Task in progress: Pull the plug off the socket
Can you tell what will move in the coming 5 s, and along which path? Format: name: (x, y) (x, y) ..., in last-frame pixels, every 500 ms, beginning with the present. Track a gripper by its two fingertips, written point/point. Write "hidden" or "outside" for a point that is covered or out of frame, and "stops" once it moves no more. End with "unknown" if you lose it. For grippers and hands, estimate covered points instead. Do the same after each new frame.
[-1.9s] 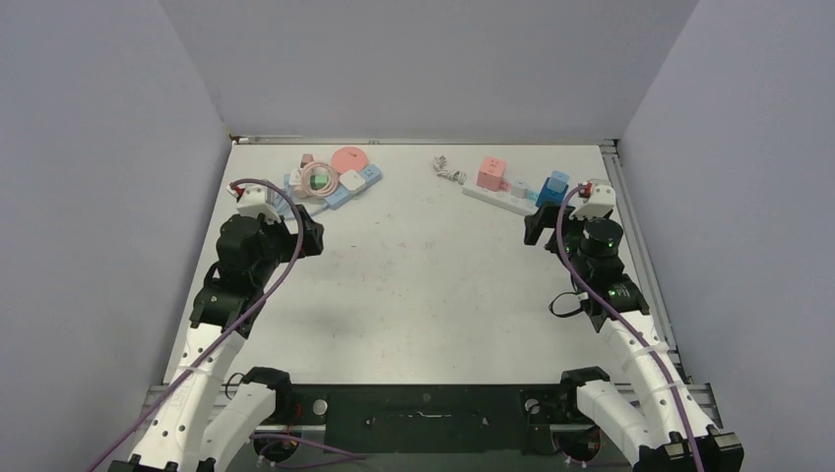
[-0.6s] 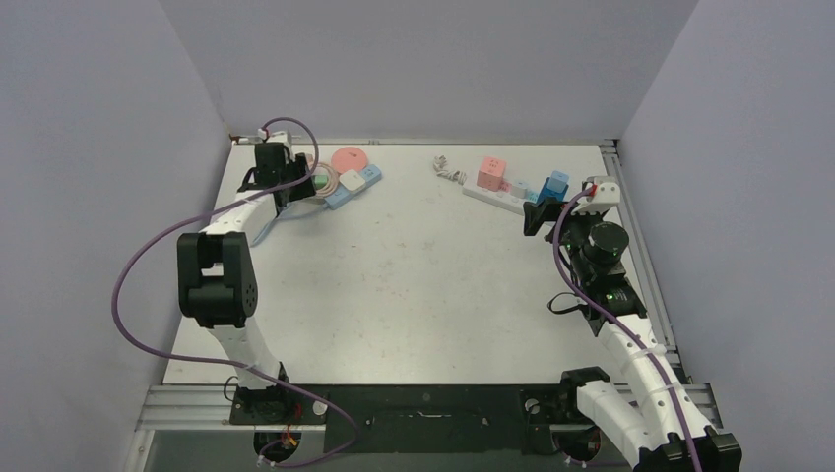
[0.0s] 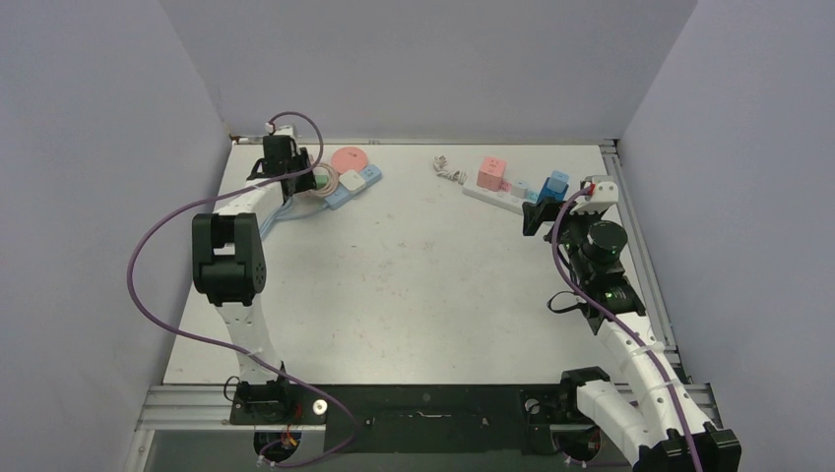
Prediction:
light blue power strip: (354, 186) (354, 186) (369, 205) (384, 224) (410, 247) (438, 269) stops
white plug adapter: (352, 181) (352, 181) (368, 199) (385, 218) (411, 242) (439, 264) stops
round pink socket: (350, 162) (351, 162) (361, 184) (370, 206) (386, 232) (405, 254) stops
coiled pink cord with plug: (314, 179) (317, 180) (339, 206) (361, 233) (388, 264) (411, 291) stops
robot's left gripper: (300, 184)/(312, 181) (304, 182)/(306, 182) (316, 197)/(318, 197) (342, 235)/(344, 235) (390, 271)/(392, 272) (417, 293)/(434, 309) (362, 242)/(397, 251) (363, 263)/(396, 265) (367, 266)/(395, 267) (371, 267)/(393, 268) (373, 269)/(395, 270)
robot's right gripper: (526, 203)/(565, 203) (526, 202)/(565, 202) (527, 202)/(566, 201) (526, 204)/(566, 202) (525, 205)/(563, 203) (516, 209)/(553, 207) (466, 225)/(497, 218) (427, 260)/(461, 251) (424, 258)/(458, 251) (420, 262)/(450, 256) (420, 260)/(444, 258)

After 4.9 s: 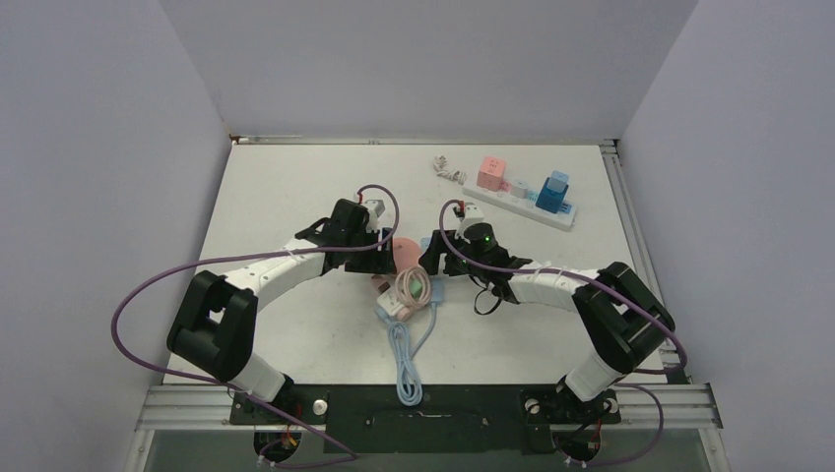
light blue power strip: (433, 270) (433, 270) (433, 270) (433, 270) (433, 270) (431, 269) (429, 269) (428, 271) (426, 268) (426, 276) (427, 286)
white plug adapter: (433, 265) (432, 265) (432, 265) (432, 265) (430, 263) (428, 257) (427, 250) (428, 248) (426, 244) hidden hidden
round pink socket: (403, 254) (401, 254) (401, 254) (401, 254) (401, 254) (399, 254) (398, 253) (395, 247) (388, 239) stops
coiled pink cord with plug: (407, 289) (407, 289) (407, 289) (407, 289) (407, 290) (406, 291) (404, 291) (390, 283) (371, 276) stops
robot's left gripper: (373, 269)/(395, 270) (371, 263)/(394, 266) (392, 252)/(413, 253) (400, 271)/(420, 274) (405, 281)/(409, 282) (402, 280)/(405, 281) (401, 280)/(405, 281) (386, 271)/(390, 272) (367, 261)/(371, 262) (366, 261)/(370, 261) (350, 254)/(377, 259)
robot's right gripper: (419, 261)/(444, 258) (422, 254)/(446, 253) (431, 255)/(457, 264) (425, 258)/(448, 272) (427, 259)/(445, 274) (429, 250)/(443, 266) (426, 229)/(438, 246) (433, 220)/(456, 228) (421, 242)/(441, 235) (414, 246)/(426, 240) (427, 261)/(433, 258)

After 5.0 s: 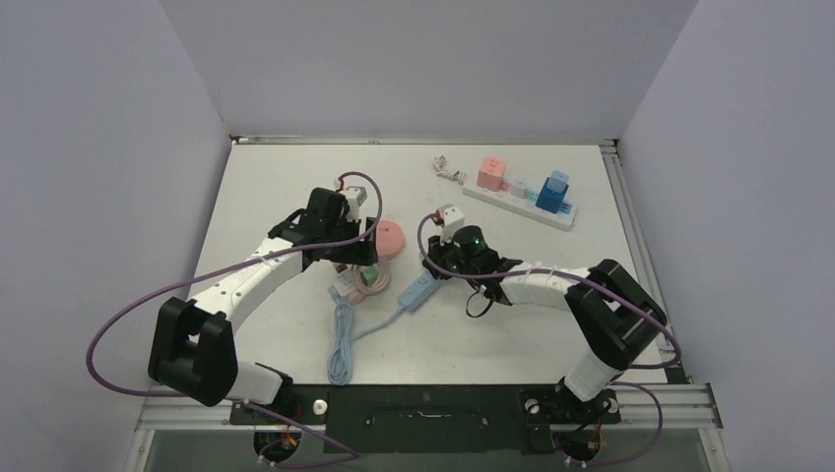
light blue power strip: (427, 286) (445, 293) (458, 299) stops
robot's left gripper: (350, 255)/(377, 259) (406, 248)/(432, 272) (414, 291)/(437, 312) (418, 305)/(439, 323) (424, 307)/(438, 318) (427, 306)/(445, 319) (430, 303)/(447, 314) stops
robot's right gripper: (426, 261)/(432, 258) (464, 274)/(471, 273) (461, 275)/(479, 272) (462, 273)/(481, 270) (462, 274)/(479, 270) (465, 275)/(480, 272) (464, 279)/(478, 276) (464, 282)/(478, 278) (463, 283)/(475, 279) stops

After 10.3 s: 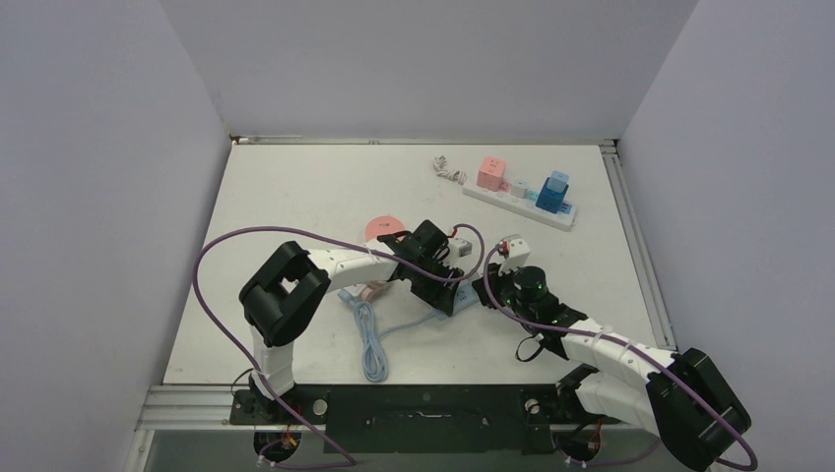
light blue power strip: (462, 299) (457, 299) (461, 299) (459, 298) (458, 297) (461, 293) (455, 289) (446, 282) stops
robot's left gripper: (437, 304)/(449, 312) (435, 304)/(447, 312) (435, 303)/(447, 311) (435, 303)/(447, 311) (434, 303)/(446, 311) (433, 302)/(446, 310) (429, 298)/(441, 306) (386, 250)/(416, 265) (352, 250)/(386, 258) (351, 252)/(385, 259) (361, 260)/(376, 263)
robot's right gripper: (474, 282)/(481, 280) (467, 284)/(475, 281) (474, 281)/(481, 279) (472, 283)/(479, 281) (467, 284)/(475, 281) (481, 272)/(489, 271) (492, 275)/(500, 275) (536, 282)/(544, 286) (533, 288)/(549, 294) (518, 274)/(553, 285) (501, 249)/(538, 256)

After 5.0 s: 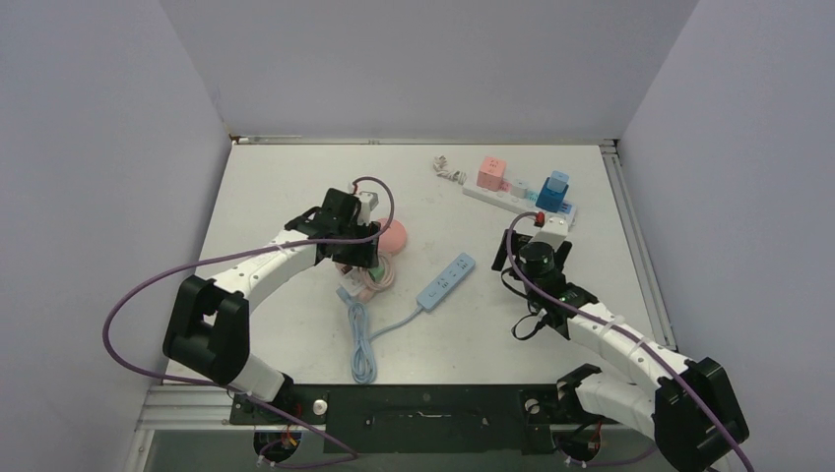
light blue power strip: (446, 282) (446, 282) (444, 280) (445, 286) (445, 286) (445, 286) (445, 286) (445, 286) (445, 286) (448, 295) (458, 310)
round pink socket: (388, 236) (391, 242) (405, 248) (414, 252) (415, 253) (415, 253) (415, 253) (416, 253) (418, 254) (422, 265) (434, 284)
coiled pink cord with plug: (370, 275) (381, 283) hidden hidden (399, 295) (399, 294) (399, 293) (400, 292) (401, 294) (408, 307) (414, 319)
robot's left gripper: (360, 260)/(376, 263) (389, 274)/(396, 278) (412, 305)/(418, 312) (414, 319)/(425, 337) (386, 275)/(420, 290) (346, 284)/(382, 276) (350, 297)/(381, 286) (358, 300)/(389, 288) (365, 295)/(389, 288) (379, 296)/(402, 303) (379, 298)/(401, 310)
robot's right gripper: (501, 250)/(539, 257) (497, 254)/(535, 259) (482, 257)/(520, 258) (433, 266)/(463, 257) (428, 268)/(457, 258) (435, 262)/(465, 252) (436, 261)/(467, 251) (436, 262)/(467, 252) (435, 263)/(465, 253) (411, 266)/(435, 253) (404, 285)/(417, 271)

